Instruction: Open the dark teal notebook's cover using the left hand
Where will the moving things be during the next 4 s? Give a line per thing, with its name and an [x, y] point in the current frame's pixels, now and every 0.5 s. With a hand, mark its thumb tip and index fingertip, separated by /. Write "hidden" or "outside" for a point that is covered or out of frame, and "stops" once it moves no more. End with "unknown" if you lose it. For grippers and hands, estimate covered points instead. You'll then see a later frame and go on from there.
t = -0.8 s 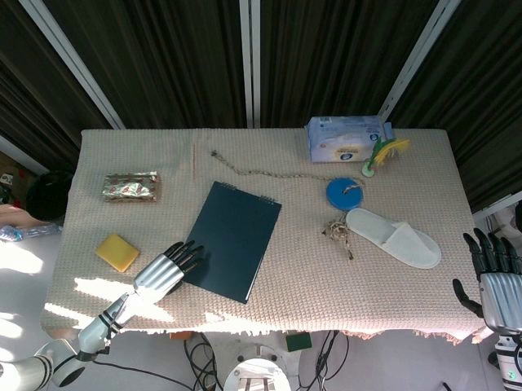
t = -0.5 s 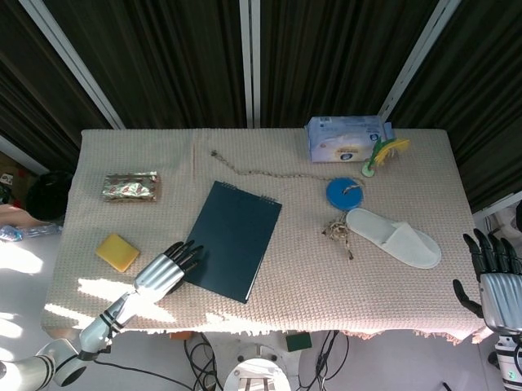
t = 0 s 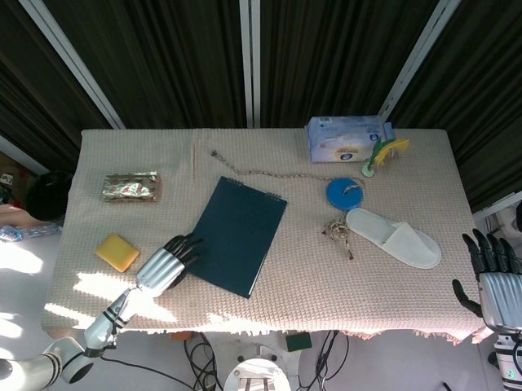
dark teal spiral notebook: [235, 236] [243, 230] [255, 220] [255, 219] [232, 239] [195, 264] [195, 269] [199, 234] [196, 201]
left robot hand: [189, 264]/[200, 256] [198, 256]/[206, 251] [215, 246]/[218, 243] [215, 246]/[217, 242] [183, 265]/[184, 260] [136, 292]/[137, 287] [163, 244]/[164, 236] [185, 136]/[182, 128] [169, 109]/[166, 98]
right robot hand: [454, 280]/[463, 235] [456, 279]/[465, 234] [459, 278]/[468, 232] [460, 277]/[470, 232] [458, 278]/[468, 233] [454, 281]/[461, 236] [455, 281]/[463, 235] [462, 274]/[472, 228] [461, 269]/[471, 224]

